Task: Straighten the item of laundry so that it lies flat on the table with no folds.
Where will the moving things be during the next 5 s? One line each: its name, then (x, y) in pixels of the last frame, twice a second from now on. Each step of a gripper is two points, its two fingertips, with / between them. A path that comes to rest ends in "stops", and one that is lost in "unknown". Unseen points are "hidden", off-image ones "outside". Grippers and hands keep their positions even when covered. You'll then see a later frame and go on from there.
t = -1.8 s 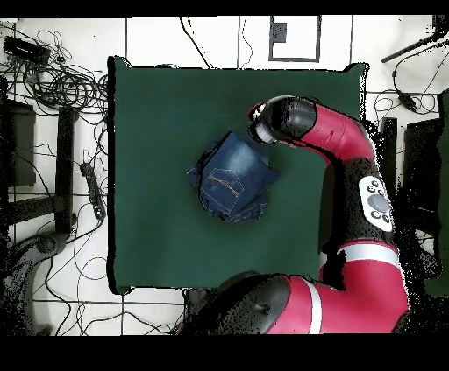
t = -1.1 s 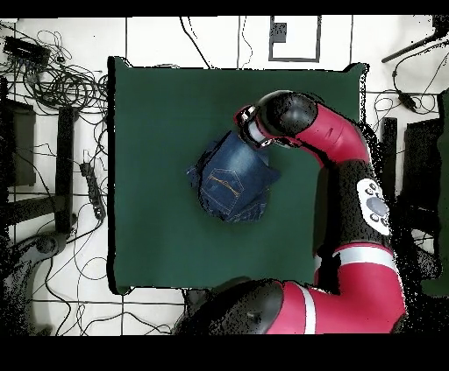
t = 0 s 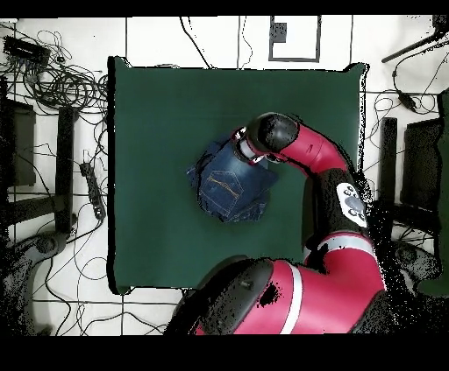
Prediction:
blue denim jeans: (233, 178) (233, 178) (233, 177) (234, 174) (248, 139) (261, 116) (265, 112) (265, 113) (264, 113) (257, 123) (256, 123)
gripper: (235, 146)/(243, 157) (237, 147)/(245, 157) (244, 154)/(245, 155) (247, 150)/(247, 150) (269, 110)/(269, 110) (287, 84)/(287, 84) (295, 80)/(296, 82) (294, 86)/(303, 96) (282, 97)/(290, 108) (249, 111)/(258, 124) (237, 105)/(245, 119)

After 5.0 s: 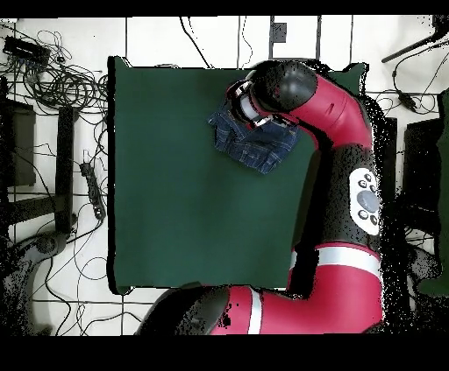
blue denim jeans: (256, 123) (256, 123) (256, 123) (256, 123) (256, 123) (256, 121) (256, 121) (256, 124) (253, 132) (247, 144) (236, 161)
gripper: (237, 105)/(245, 119) (247, 103)/(255, 116) (249, 113)/(258, 125) (245, 131)/(253, 142) (240, 135)/(249, 146) (243, 126)/(251, 135) (247, 125)/(249, 127) (245, 130)/(247, 133) (237, 150)/(239, 152) (226, 173)/(227, 175) (212, 193)/(214, 195)

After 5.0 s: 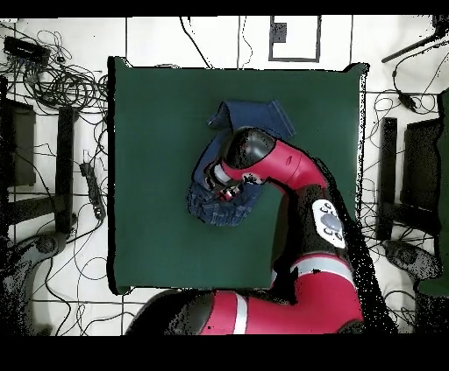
blue denim jeans: (236, 161) (222, 176) (220, 180) (219, 181) (218, 181) (218, 181) (219, 179) (219, 179) (220, 176) (223, 175) (225, 173)
gripper: (211, 194)/(213, 197) (199, 211)/(201, 214) (199, 216)/(200, 218) (201, 205)/(209, 217) (206, 204)/(214, 216) (235, 186)/(244, 196) (256, 162)/(267, 169) (256, 161)/(268, 167) (262, 153)/(273, 159) (274, 142)/(285, 149) (286, 138)/(286, 138)

